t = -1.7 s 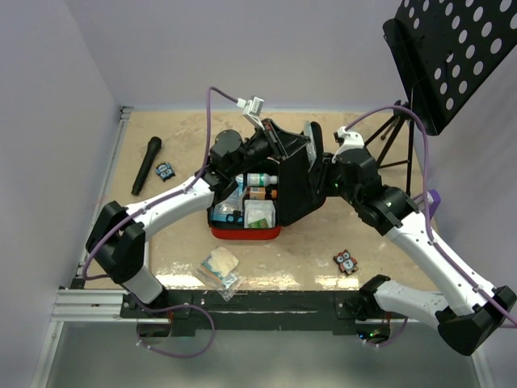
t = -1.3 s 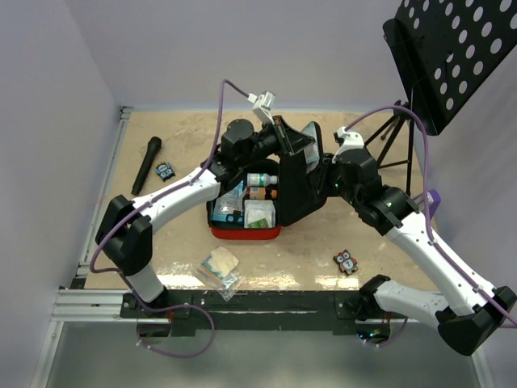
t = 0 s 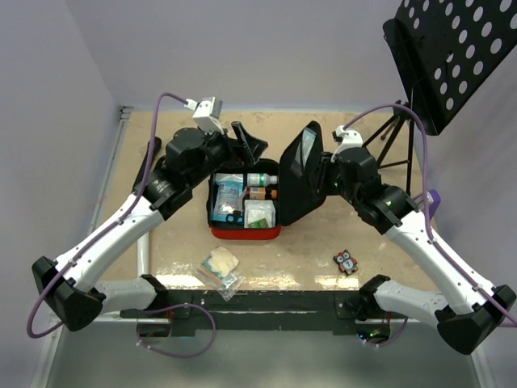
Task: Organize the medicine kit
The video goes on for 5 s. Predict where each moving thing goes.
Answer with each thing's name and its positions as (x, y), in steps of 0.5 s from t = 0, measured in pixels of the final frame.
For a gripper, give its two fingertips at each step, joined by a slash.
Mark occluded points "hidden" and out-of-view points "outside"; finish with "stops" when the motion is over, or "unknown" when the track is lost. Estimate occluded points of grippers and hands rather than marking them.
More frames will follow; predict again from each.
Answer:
bag of cream gloves: (218, 264) (218, 264) (218, 264) (220, 264) (230, 262) (234, 262) (234, 262) (241, 260) (242, 260) stops
robot's left gripper: (243, 142)/(266, 143) (195, 223)/(218, 219) (190, 261)/(212, 252) (192, 267)/(214, 260) (213, 265)/(213, 265) (210, 260)/(226, 254) (217, 260)/(230, 257) (225, 260)/(226, 260) (229, 254)/(229, 254) (218, 257)/(238, 254) (227, 255)/(241, 254)

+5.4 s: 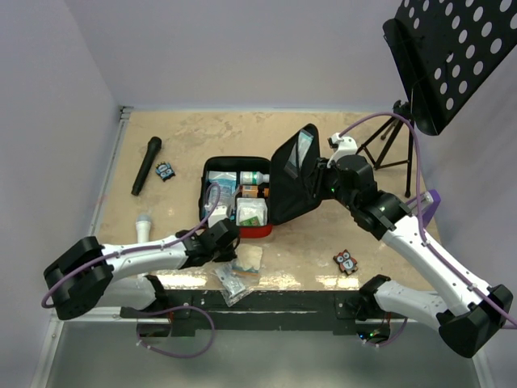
bag of cream gloves: (247, 261) (241, 261) (238, 261) (237, 261) (237, 260) (238, 255) (244, 227) (262, 184) (282, 164) (295, 159) (291, 156)
robot's left gripper: (233, 253)/(233, 253) (227, 249)/(227, 249) (229, 230)/(232, 230) (212, 257)/(235, 256) (223, 259)/(234, 259) (228, 258)/(228, 258) (231, 223)/(231, 223) (249, 173)/(249, 173) (271, 158)/(271, 158) (288, 153)/(288, 153) (283, 148)/(283, 148)
robot's right gripper: (305, 180)/(312, 180) (305, 181)/(312, 180) (306, 181)/(312, 181) (306, 182)/(313, 182) (307, 184)/(314, 183) (307, 184)/(314, 183) (305, 186)/(315, 185) (304, 188)/(315, 187) (313, 186)/(317, 186) stops

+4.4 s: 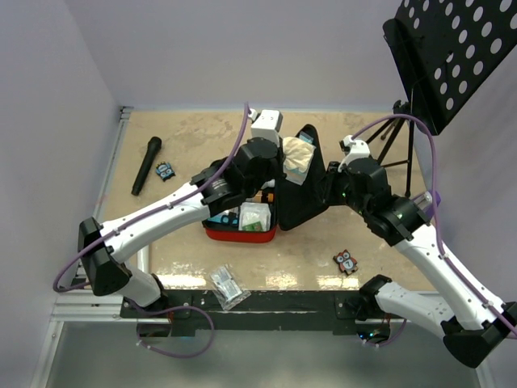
robot's left gripper: (284, 154)/(284, 154) (286, 152)/(286, 152) (274, 147)/(274, 147) (293, 152)/(293, 152) (303, 146)/(303, 146) (297, 144)/(297, 144) (299, 154)/(299, 154) (302, 152)/(302, 152) (300, 144)/(300, 144) (306, 152)/(306, 152) (312, 161)/(311, 162)

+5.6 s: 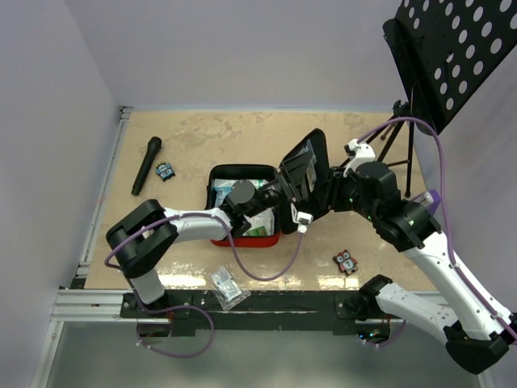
bag of cream gloves: (302, 174) (295, 181) stops
clear bag of white sachets: (227, 287) (227, 287) (227, 287) (227, 287) (231, 286) (231, 283) (230, 253) (248, 197) (281, 154) (312, 150) (313, 157)
robot's left gripper: (312, 153)/(310, 157) (220, 103)/(255, 117) (227, 227)/(252, 229) (203, 273)/(222, 260) (210, 287)/(223, 275) (220, 282)/(220, 282) (228, 243)/(228, 243) (248, 189)/(248, 189) (286, 137)/(286, 137) (318, 135)/(318, 135) (319, 147)/(319, 147)

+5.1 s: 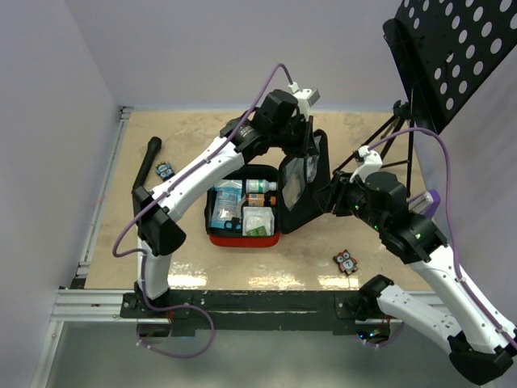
red first-aid case: (268, 195) (268, 195) (268, 195) (268, 195) (267, 195) (268, 195) (268, 195) (260, 194) (247, 196) (242, 202) (242, 204)
bag of cream gloves: (294, 183) (294, 183) (294, 183) (294, 184) (291, 184) (293, 185) (292, 184) (284, 179) hidden hidden hidden
clear bag of white sachets: (312, 159) (308, 163) (308, 163) (307, 166) (299, 169) (301, 171) (299, 171) (288, 165) hidden hidden hidden
robot's left gripper: (318, 153)/(318, 153) (303, 148)/(319, 152) (313, 136)/(313, 136) (317, 155)/(317, 155) (301, 158)/(301, 158) (315, 153)/(315, 153) (301, 157)/(301, 157) (227, 138)/(246, 140) (193, 190)/(215, 187) (165, 186)/(187, 176) (184, 208)/(205, 199)
robot's right gripper: (314, 194)/(325, 193) (313, 193)/(324, 193) (314, 193)/(324, 193) (313, 193)/(324, 193) (313, 193)/(324, 193) (313, 194)/(324, 193) (313, 193)/(323, 192) (296, 188)/(307, 188) (242, 197)/(261, 188) (237, 194)/(259, 183) (275, 188)/(297, 189)

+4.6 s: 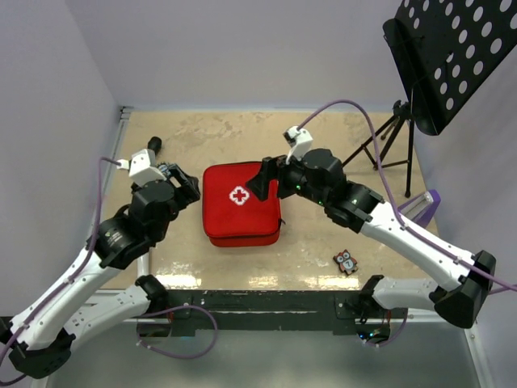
red first-aid case: (242, 204) (242, 204) (242, 204) (246, 201) (251, 197) (255, 194) stops
robot's left gripper: (174, 188)/(196, 179) (186, 211)/(205, 202) (204, 205)/(220, 200) (219, 186)/(235, 185) (232, 158)/(248, 158) (206, 149)/(226, 147) (232, 217)/(253, 218) (212, 237)/(224, 232) (197, 220)/(211, 212) (215, 206)/(230, 202) (218, 206)/(229, 203)
robot's right gripper: (248, 182)/(272, 174) (271, 187)/(293, 187) (268, 203)/(285, 202) (268, 217)/(283, 215) (256, 228)/(270, 226) (263, 209)/(280, 204) (265, 196)/(281, 193) (275, 222)/(286, 218) (254, 235)/(270, 226) (245, 238)/(261, 229) (236, 241)/(249, 232)

